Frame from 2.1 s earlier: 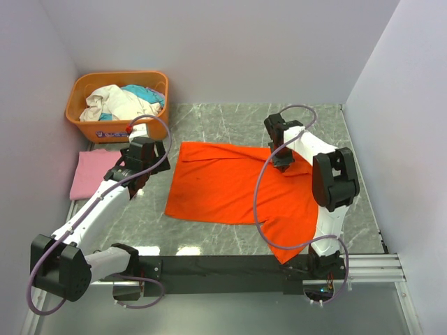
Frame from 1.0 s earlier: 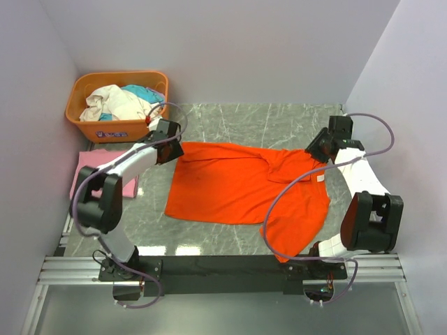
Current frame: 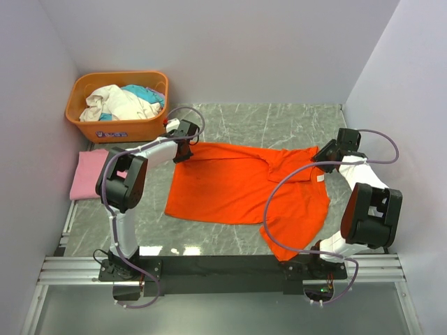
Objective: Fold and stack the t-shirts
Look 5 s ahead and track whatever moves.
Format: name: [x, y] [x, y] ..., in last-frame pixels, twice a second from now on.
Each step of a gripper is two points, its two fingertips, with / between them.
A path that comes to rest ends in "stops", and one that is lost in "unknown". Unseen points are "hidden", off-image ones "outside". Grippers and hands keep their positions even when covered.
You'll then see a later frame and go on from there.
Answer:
robot's left gripper: [181, 159]/[181, 159] [179, 158]/[181, 157] [180, 160]/[182, 160] [178, 159]/[178, 159] [173, 157]/[173, 157] [172, 157]/[172, 157] [172, 157]/[172, 157] [172, 157]/[172, 157] [170, 157]/[171, 157] [172, 151]/[177, 149] [182, 145]/[182, 145]
robot's right gripper: [312, 160]/[316, 164] [312, 163]/[316, 167] [312, 164]/[316, 168] [314, 165]/[318, 169] [317, 162]/[322, 166] [319, 160]/[323, 165] [317, 155]/[321, 161] [311, 146]/[314, 151] [309, 152]/[310, 154] stops

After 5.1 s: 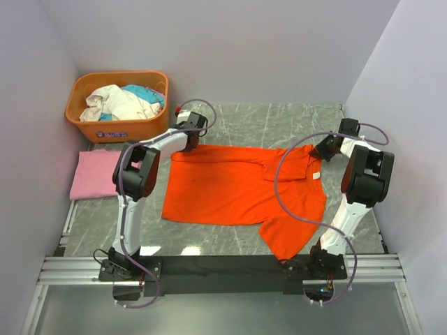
robot's left gripper: [181, 149]/[181, 148] [177, 146]/[177, 146] [176, 146]/[177, 146] [175, 146]/[177, 146] [175, 146]/[177, 146] [174, 147]/[178, 146] [178, 141]/[196, 139] [154, 129]/[178, 124] [143, 147]/[166, 143] stops
robot's right gripper: [310, 154]/[310, 154] [316, 153]/[316, 153] [318, 165]/[318, 165] [318, 151]/[321, 155] [315, 155]/[315, 155] [322, 154]/[322, 154] [310, 140]/[315, 144] [279, 169]/[287, 168] [275, 178]/[281, 175] [277, 176]/[280, 175] [278, 175]/[278, 175]

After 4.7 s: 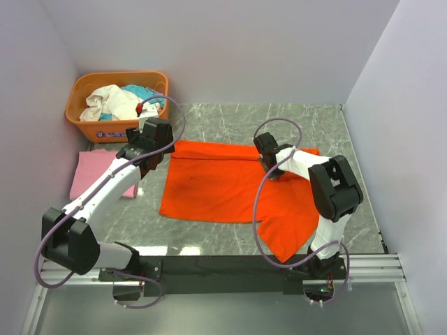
robot's right gripper: [278, 176]/[278, 176] [277, 172]/[277, 172] [272, 173]/[273, 173] [264, 175]/[269, 173] [259, 178]/[263, 176] [261, 176]/[263, 175] [261, 175]/[261, 175] [256, 172]/[262, 171] [287, 174]/[297, 179] [286, 175]/[295, 184] [283, 173]/[290, 181]

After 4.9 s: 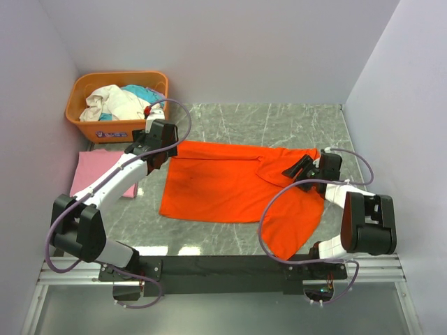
orange t-shirt: [249, 191] [249, 191] [249, 191] [249, 191] [249, 191] [249, 191] [249, 190] [254, 185] [256, 182] stops
robot's left gripper: [144, 151]/[167, 148] [144, 151]/[167, 149] [145, 154]/[167, 152] [150, 154]/[173, 152] [170, 143]/[190, 139] [179, 145]/[197, 142] [180, 149]/[197, 146] [185, 140]/[202, 137] [182, 126]/[202, 122] [159, 175]/[181, 168] [158, 210]/[177, 202]
robot's right gripper: [283, 172]/[291, 180] [278, 177]/[284, 183] [289, 184]/[292, 188] [306, 173]/[310, 177] [318, 149]/[322, 153] [313, 148]/[317, 152] [322, 152]/[322, 152] [327, 143]/[327, 143] [333, 129]/[339, 137] [330, 160]/[341, 170] [318, 187]/[330, 197]

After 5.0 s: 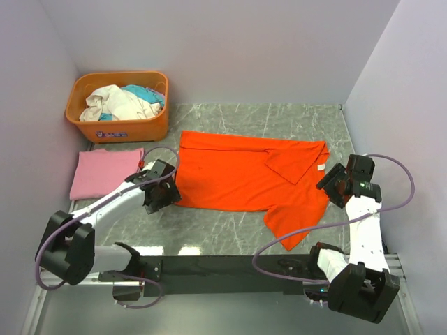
orange t-shirt: [256, 181] [256, 181] [256, 181] [256, 181] [256, 181] [256, 183] [256, 179] [256, 171] [256, 168] stops
robot's left gripper: [159, 209]/[177, 201] [161, 208]/[173, 203] [168, 203]/[170, 202] [170, 201]/[170, 201] [169, 202]/[169, 202] [167, 201]/[167, 201] [166, 193]/[166, 193] [168, 175]/[168, 175] [170, 171]/[170, 171] [173, 163]/[173, 163] [177, 162]/[177, 162]
robot's right gripper: [318, 187]/[330, 198] [320, 196]/[329, 205] [317, 205]/[326, 213] [321, 207]/[328, 214] [319, 209]/[324, 214] [324, 216]/[324, 216] [326, 203]/[326, 203] [328, 188]/[328, 188] [328, 179]/[328, 179] stops

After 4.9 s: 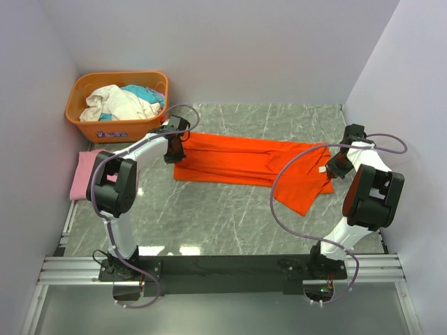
robot's left gripper: [176, 162]/[176, 162] [175, 161]/[179, 160] [166, 152]/[189, 148] [155, 169]/[178, 165] [153, 168]/[175, 164] [153, 170]/[175, 166] [163, 176]/[181, 174] [171, 176]/[186, 175] [172, 180]/[183, 179] [167, 178]/[183, 177] [165, 181]/[183, 175]
robot's right gripper: [330, 177]/[330, 177] [331, 177]/[332, 179] [318, 177]/[327, 186] [301, 207]/[310, 216] [297, 208]/[299, 209] [307, 171]/[307, 171] [304, 151]/[304, 151] [308, 149]/[308, 149] [309, 149]/[309, 149] [312, 144]/[319, 152] [323, 182]/[329, 195]

